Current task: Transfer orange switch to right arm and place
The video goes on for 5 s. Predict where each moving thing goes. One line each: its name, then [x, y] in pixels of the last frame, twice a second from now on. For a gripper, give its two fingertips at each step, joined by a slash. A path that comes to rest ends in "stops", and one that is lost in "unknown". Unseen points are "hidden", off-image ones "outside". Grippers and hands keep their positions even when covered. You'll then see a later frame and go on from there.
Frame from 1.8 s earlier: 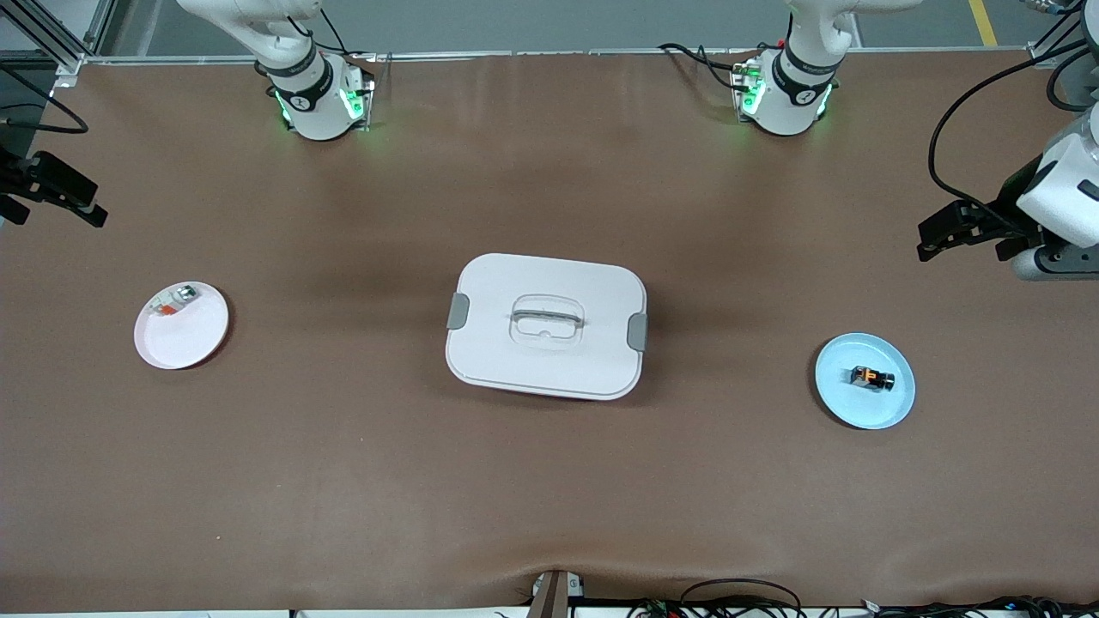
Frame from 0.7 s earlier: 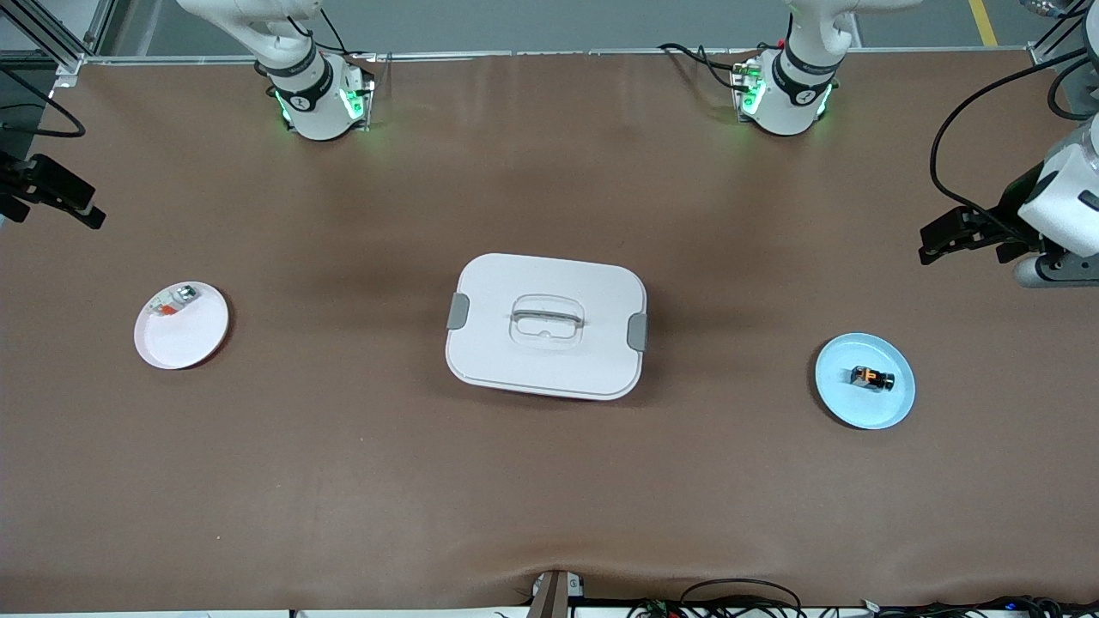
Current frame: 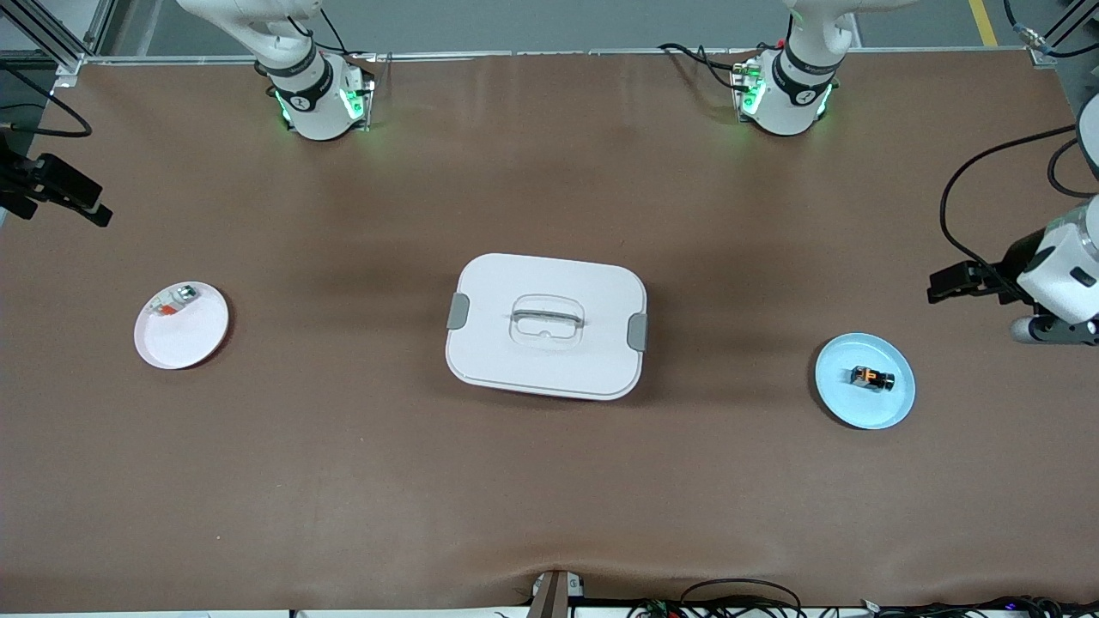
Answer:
robot's left gripper: [934, 299]/[1000, 299] [918, 329]/[979, 333] [892, 351]/[949, 360] [865, 370]/[918, 380] [853, 371]/[903, 381] [851, 371]/[899, 382] [848, 371]/[895, 382] [849, 371]/[896, 382] [853, 374]/[889, 382] [855, 376]/[891, 385] [876, 367]/[916, 376]

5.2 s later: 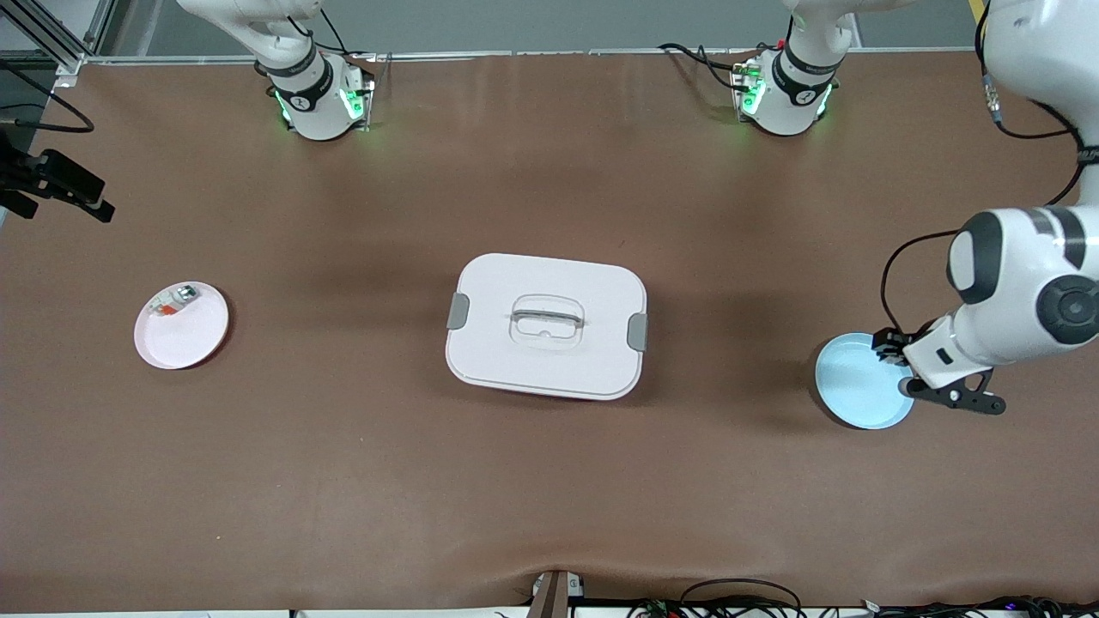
orange and black switch: [893, 348] [835, 314] [777, 285] [719, 264] [660, 243] [592, 240] [526, 243] [482, 247] [456, 245] [448, 244] [445, 240]
robot's left gripper: [882, 349]/[923, 358] [848, 307]/[892, 314] [751, 287]/[796, 289] [681, 254]/[725, 251] [640, 248]/[680, 234] [579, 255]/[607, 226] [511, 254]/[530, 221] [461, 258]/[475, 224] [446, 258]/[458, 223] [444, 258]/[452, 222] [440, 254]/[444, 215]
robot's right gripper: [37, 212]/[108, 216] [36, 212]/[107, 216] [30, 214]/[101, 218] [35, 218]/[106, 222] [41, 226]/[110, 230] [59, 223]/[123, 224] [131, 224]/[183, 214] [162, 236]/[208, 221] [173, 237]/[218, 221] [224, 248]/[258, 229] [307, 255]/[338, 222]

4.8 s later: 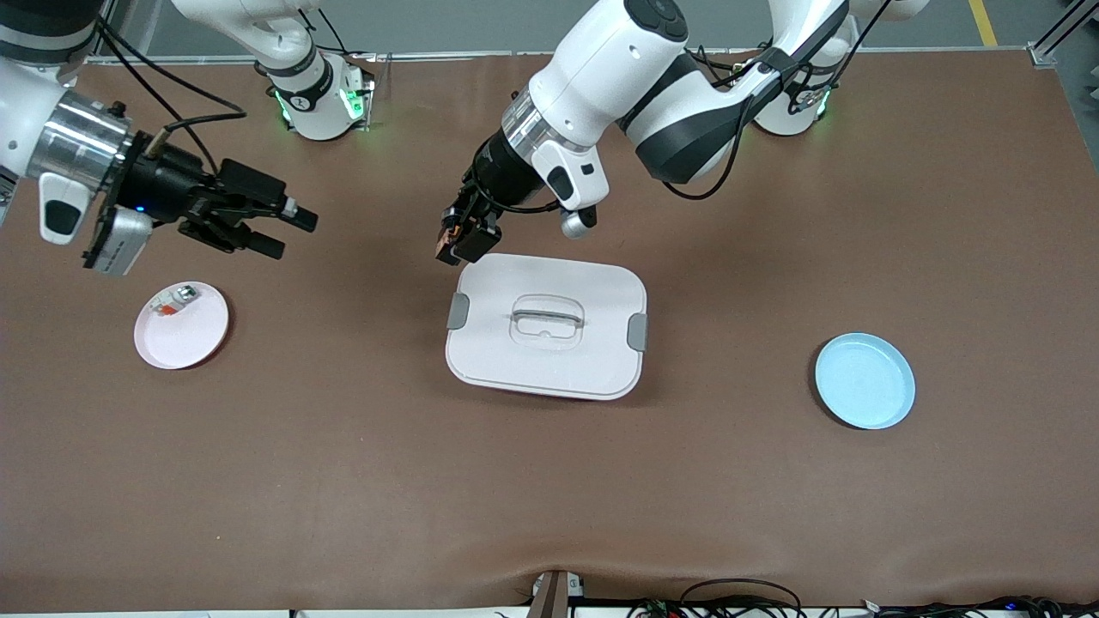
orange and black switch: [446, 245] [442, 231] stops
robot's left gripper: [444, 259]/[449, 221] [433, 243]/[438, 205] [436, 241]/[441, 202] [436, 241]/[441, 203] [439, 245]/[443, 206] [436, 241]/[441, 203] [435, 240]/[440, 201] [434, 239]/[440, 201] [435, 239]/[441, 201] [436, 240]/[441, 202] [433, 237]/[440, 187]
robot's right gripper: [285, 251]/[316, 226] [346, 269]/[380, 235] [380, 284]/[413, 252] [389, 265]/[420, 234] [400, 231]/[428, 195] [414, 233]/[444, 196] [415, 238]/[445, 202] [418, 245]/[448, 210] [435, 242]/[457, 217] [444, 234]/[457, 219] [443, 238]/[457, 223]

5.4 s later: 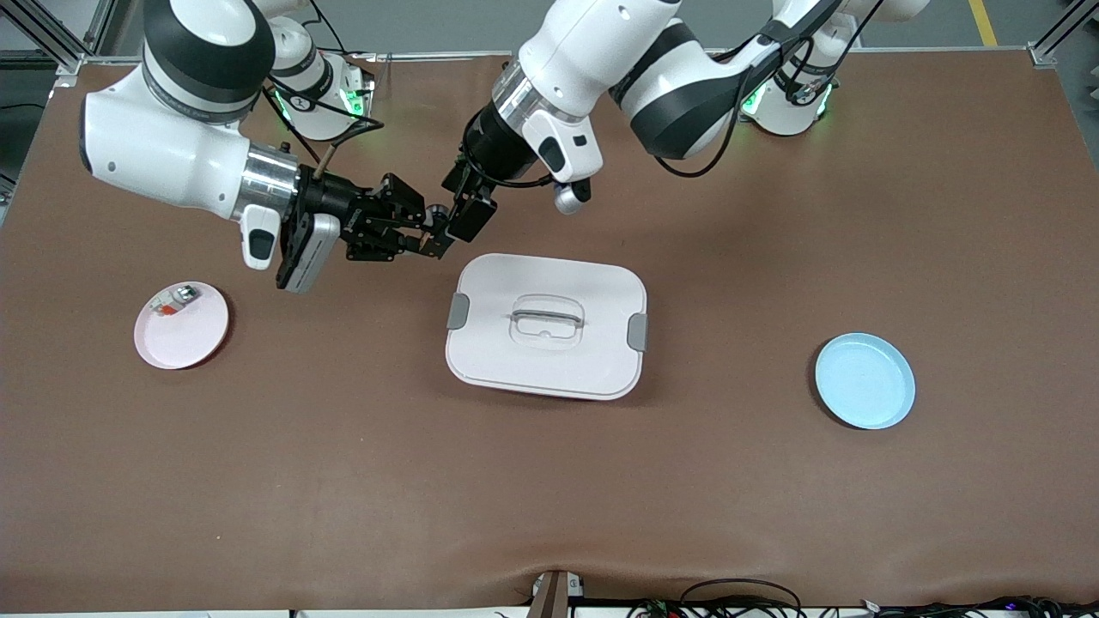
orange and black switch: [434, 232] [397, 270] [339, 286] [279, 301] [220, 302] [165, 303] [162, 313] [162, 318] [163, 318] [169, 323] [178, 329]
robot's left gripper: [439, 240]/[446, 190] [477, 234]/[503, 194] [523, 225]/[570, 198] [616, 223]/[679, 211] [697, 224]/[763, 210] [749, 234]/[819, 225] [833, 262]/[901, 249] [899, 282]/[968, 270] [882, 280]/[955, 273] [889, 279]/[962, 274] [892, 275]/[965, 273]
robot's right gripper: [436, 248]/[449, 231] [396, 279]/[412, 261] [344, 303]/[360, 285] [277, 311]/[293, 291] [214, 308]/[228, 287] [149, 308]/[161, 286] [156, 325]/[165, 305] [160, 324]/[167, 305] [157, 324]/[163, 306] [166, 327]/[172, 309] [183, 338]/[189, 320]

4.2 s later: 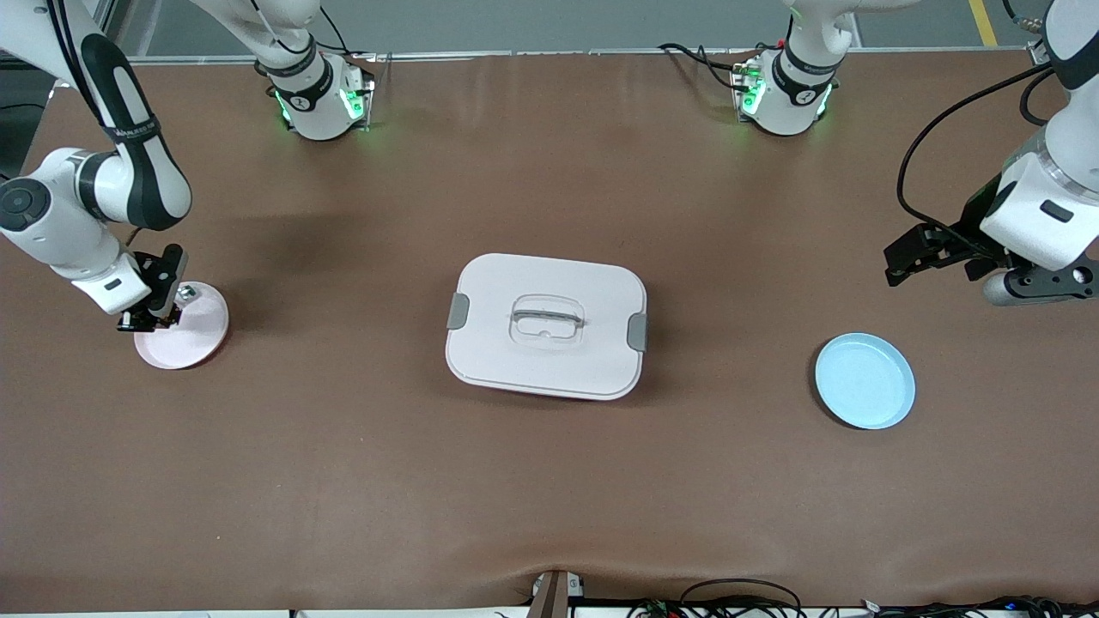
orange and black switch: [163, 319] [173, 325] [183, 331] stops
robot's left gripper: [892, 280]/[965, 274] [893, 278]/[967, 276] [902, 272]/[974, 269] [906, 267]/[977, 262] [904, 264]/[974, 259] [901, 262]/[970, 258] [909, 259]/[979, 256] stops
robot's right gripper: [160, 325]/[166, 307] [173, 331]/[179, 313] [190, 340]/[195, 323] [185, 347]/[194, 320] [179, 352]/[194, 312] [186, 346]/[210, 306] [162, 319]/[196, 280] [137, 298]/[180, 262] [129, 286]/[180, 255] [117, 272]/[179, 249] [76, 257]/[146, 237]

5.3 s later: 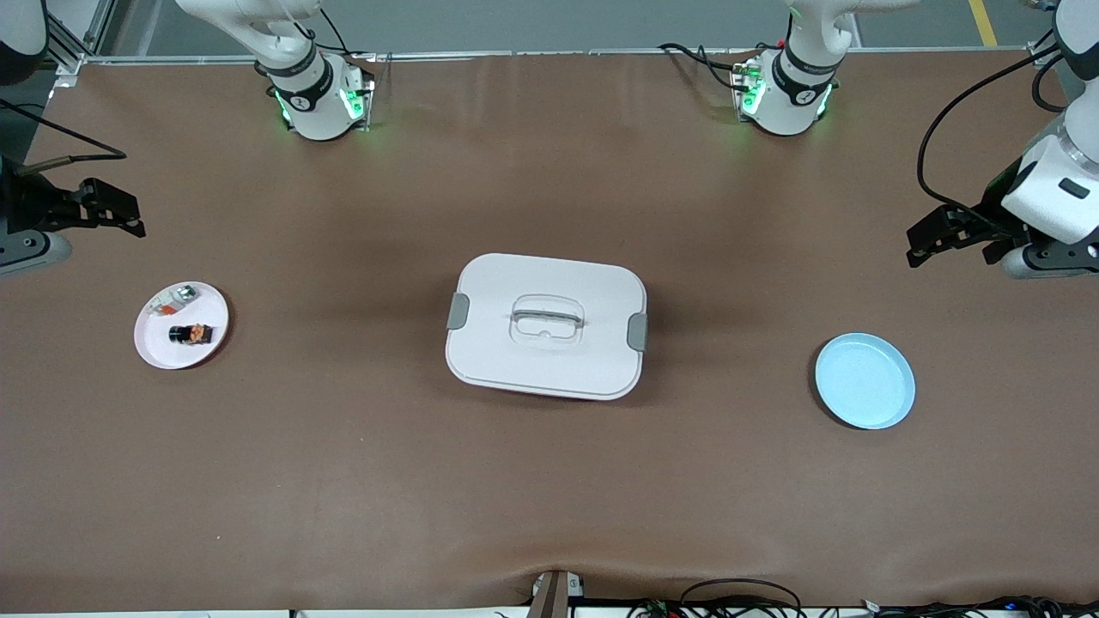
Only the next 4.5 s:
robot's left gripper: [913, 262]/[983, 258] [921, 264]/[991, 259] [924, 265]/[993, 260] [924, 265]/[993, 260] [924, 265]/[993, 260] [930, 266]/[999, 260] [938, 268]/[1007, 260] [934, 267]/[1002, 261] [929, 267]/[999, 261] [920, 261]/[989, 257]
robot's right gripper: [68, 251]/[140, 231] [65, 240]/[130, 221] [70, 227]/[137, 210] [59, 200]/[128, 186] [59, 201]/[132, 187] [50, 200]/[122, 200] [34, 196]/[105, 199] [23, 191]/[94, 195] [34, 178]/[105, 181] [39, 175]/[109, 177]

